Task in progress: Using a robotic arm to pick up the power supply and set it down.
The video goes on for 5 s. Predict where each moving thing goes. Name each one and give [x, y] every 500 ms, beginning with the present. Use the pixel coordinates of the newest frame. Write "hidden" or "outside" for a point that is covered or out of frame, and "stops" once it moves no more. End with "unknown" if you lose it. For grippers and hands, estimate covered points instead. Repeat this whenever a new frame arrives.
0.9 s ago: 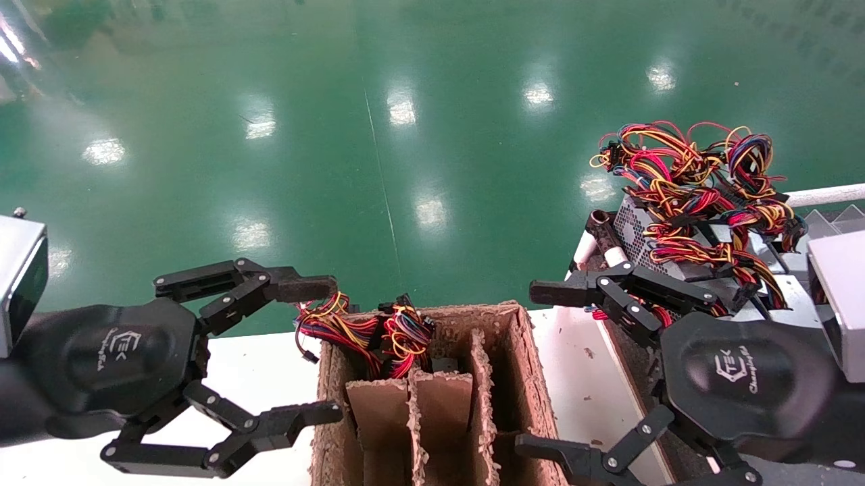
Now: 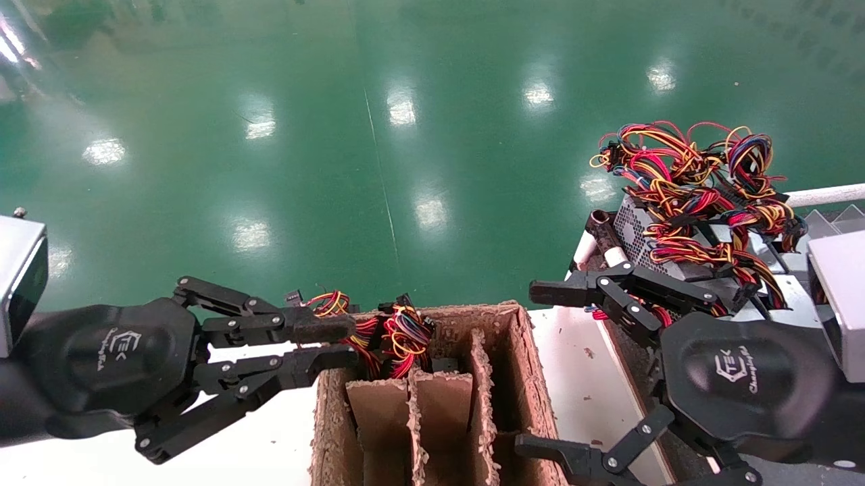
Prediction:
grey power supply with coloured cables: [435, 370] [435, 370] [435, 370] [435, 370] [435, 370] [435, 370] [435, 370] [452, 340] [580, 190] [672, 84] hidden
robot's left gripper: [316, 347] [317, 347] [317, 347] [312, 348] [298, 350] [290, 351] stops
robot's right gripper: [556, 378] [556, 379] [548, 367] [497, 351] [444, 346] [423, 344] [421, 337] [462, 268] [622, 54] outside outside

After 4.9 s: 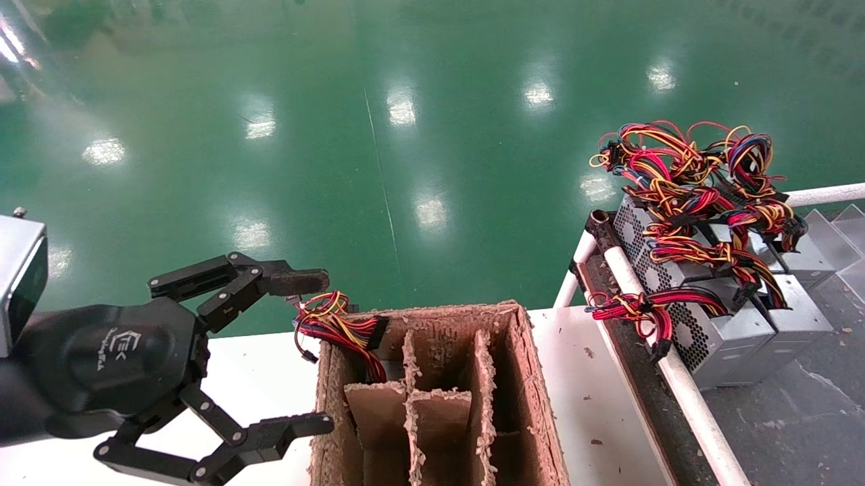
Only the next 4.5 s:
grey power supply with coloured cables: hidden hidden [841, 328] [831, 317] [822, 305] stops
robot's right gripper: outside outside outside outside outside [843, 153] [794, 128] [714, 186] [646, 248] [598, 307]

